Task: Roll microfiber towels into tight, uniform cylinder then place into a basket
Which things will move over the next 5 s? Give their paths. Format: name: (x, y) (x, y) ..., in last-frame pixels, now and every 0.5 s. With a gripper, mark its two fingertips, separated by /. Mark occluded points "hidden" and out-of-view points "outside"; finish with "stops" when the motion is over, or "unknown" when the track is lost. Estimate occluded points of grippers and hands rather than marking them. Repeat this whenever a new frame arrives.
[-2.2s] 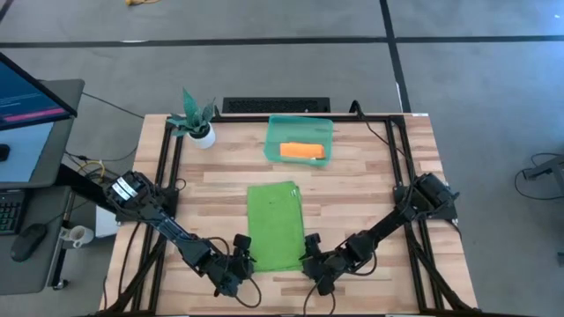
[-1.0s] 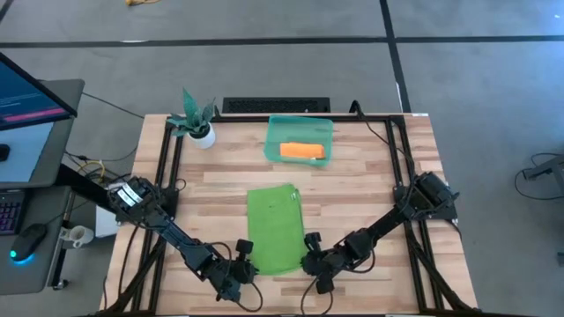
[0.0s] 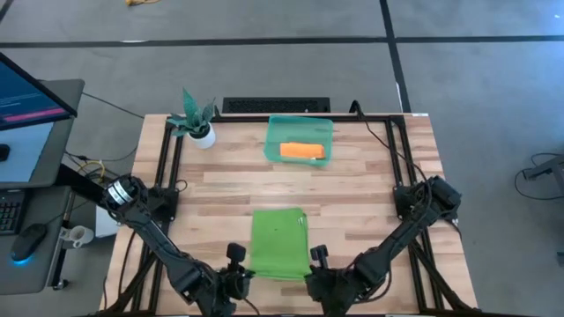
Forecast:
green microfiber towel: (279, 245) (279, 234) stops
robot's left gripper: (254, 274)/(254, 274) (252, 237)/(252, 237) (255, 223)/(255, 223) (255, 222)/(256, 223) (249, 217)/(250, 223) (265, 233)/(266, 238) (258, 233)/(259, 238) (259, 236)/(259, 241) (249, 239)/(250, 245) (254, 223)/(255, 226) (263, 223)/(263, 223)
robot's right gripper: (306, 279)/(306, 278) (300, 238)/(300, 238) (303, 221)/(303, 221) (301, 221)/(301, 220) (300, 218)/(300, 218) (299, 217)/(300, 216) (298, 219)/(301, 210) (317, 223)/(319, 212) (321, 232)/(324, 223) (307, 221)/(308, 214) (294, 217)/(295, 213)

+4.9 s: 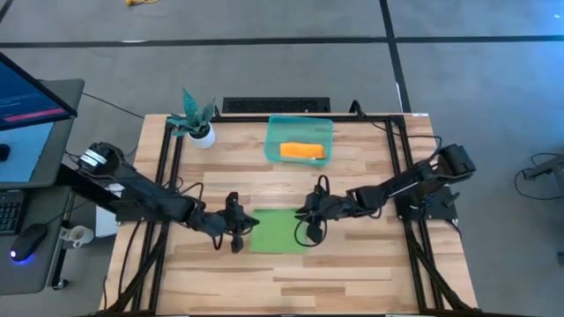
robot's left gripper: (260, 222)/(260, 222) (265, 217)/(265, 217) (260, 211)/(260, 211) (257, 215)/(257, 215) (261, 223)/(261, 223) (265, 246)/(265, 246) (261, 245)/(261, 245) stops
robot's right gripper: (294, 218)/(295, 212) (294, 214)/(295, 213) (295, 215)/(295, 215) (297, 213)/(297, 212) (296, 216)/(297, 216) (302, 240)/(302, 240) (302, 244)/(302, 243) (307, 242)/(307, 242) (299, 245)/(299, 245) stops

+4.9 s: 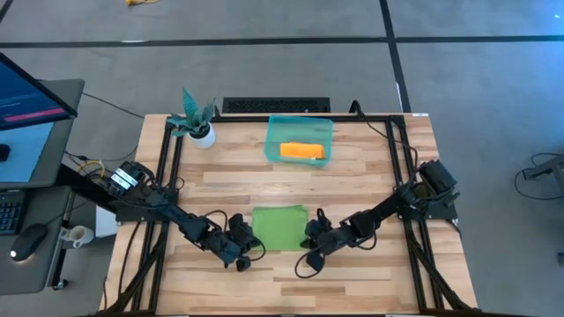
robot's left gripper: (260, 244)/(260, 244) (261, 246)/(261, 246) (256, 242)/(256, 242) (262, 248)/(262, 248) (251, 251)/(251, 251) (246, 244)/(246, 250) (256, 241)/(256, 254) (259, 245)/(259, 257) (261, 245)/(261, 256) (260, 238)/(260, 248) (258, 246)/(258, 246)
robot's right gripper: (302, 245)/(302, 245) (302, 246)/(303, 244) (305, 252)/(304, 250) (312, 262)/(311, 260) (316, 257)/(316, 254) (317, 261)/(314, 249) (312, 259)/(309, 244) (307, 259)/(304, 246) (305, 252)/(303, 240) (306, 249)/(305, 240) (306, 248)/(306, 247)

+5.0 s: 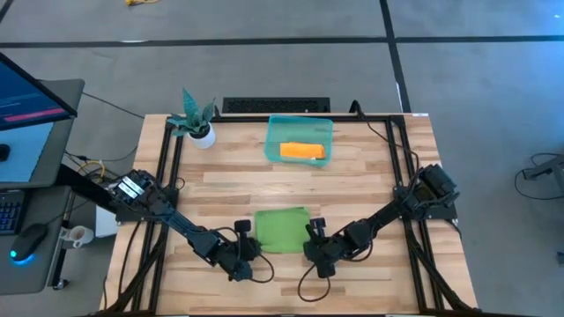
green microfiber towel: (282, 231) (280, 240) (278, 240) (272, 234) (275, 241) (275, 244) (277, 240) stops
robot's left gripper: (258, 246)/(258, 246) (256, 263)/(256, 263) (253, 263)/(253, 263) (253, 262)/(253, 262) (251, 267)/(251, 267) (250, 266)/(250, 266) (248, 263)/(248, 266) (256, 271)/(256, 276) (266, 264)/(266, 265) (264, 255)/(264, 255) (260, 254)/(260, 254)
robot's right gripper: (306, 248)/(306, 247) (310, 266)/(310, 265) (306, 253)/(306, 253) (301, 237)/(301, 237) (304, 261)/(304, 261) (303, 252)/(303, 252) stops

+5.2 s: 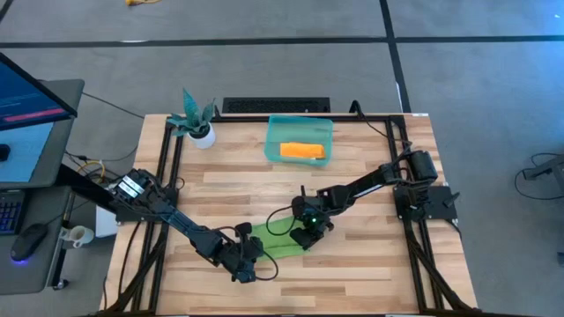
robot's right gripper: (303, 249)/(305, 248) (301, 248)/(306, 245) (306, 239)/(308, 231) (303, 254)/(303, 252) (299, 248)/(299, 247) (302, 248)/(302, 248) (302, 250)/(302, 249) (301, 250)/(301, 250) (301, 250)/(301, 250) (300, 253)/(301, 248) (307, 240)/(308, 231)

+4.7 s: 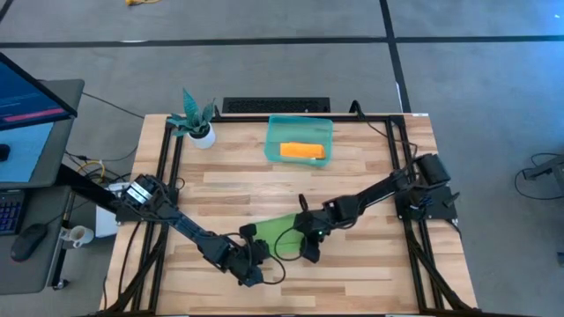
robot's right gripper: (300, 253)/(301, 246) (311, 244)/(311, 234) (305, 258)/(303, 248) (302, 251)/(299, 241) (310, 270)/(306, 258) (303, 258)/(300, 248) (299, 251)/(298, 241) (303, 250)/(301, 239) (304, 264)/(300, 249) (303, 259)/(299, 246) (301, 259)/(298, 247)

